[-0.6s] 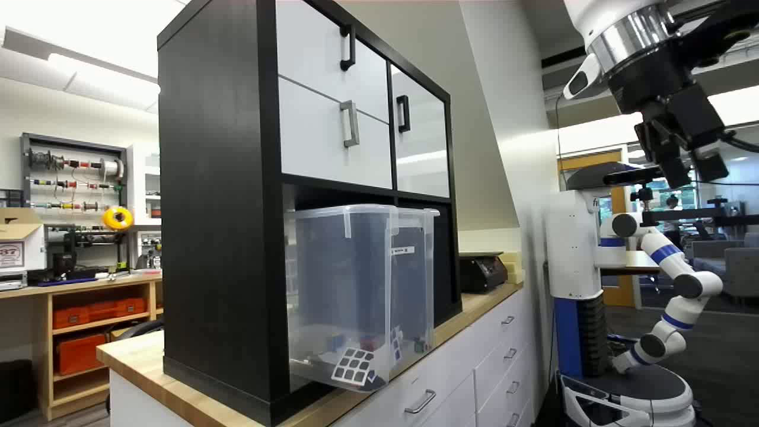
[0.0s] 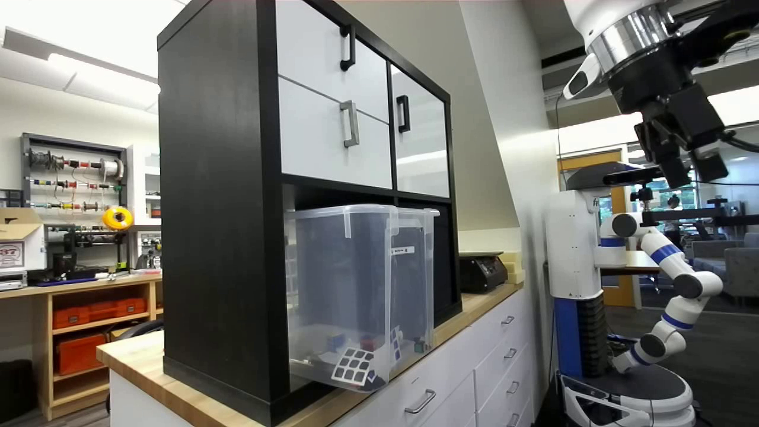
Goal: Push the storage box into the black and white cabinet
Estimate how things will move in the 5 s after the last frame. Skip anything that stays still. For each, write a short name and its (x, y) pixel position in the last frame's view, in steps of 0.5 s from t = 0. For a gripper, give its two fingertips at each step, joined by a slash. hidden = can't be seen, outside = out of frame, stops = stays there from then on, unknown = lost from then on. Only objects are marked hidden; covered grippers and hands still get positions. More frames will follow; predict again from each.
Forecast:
gripper: (680, 186)/(712, 180) (677, 188)/(709, 182) (622, 212)/(637, 213) (554, 240)/(546, 245) (525, 248)/(513, 254) (525, 248)/(513, 254) (499, 259)/(483, 265) (465, 265)/(445, 270) (434, 262)/(411, 266) (416, 265)/(391, 269) (397, 265)/(371, 269)

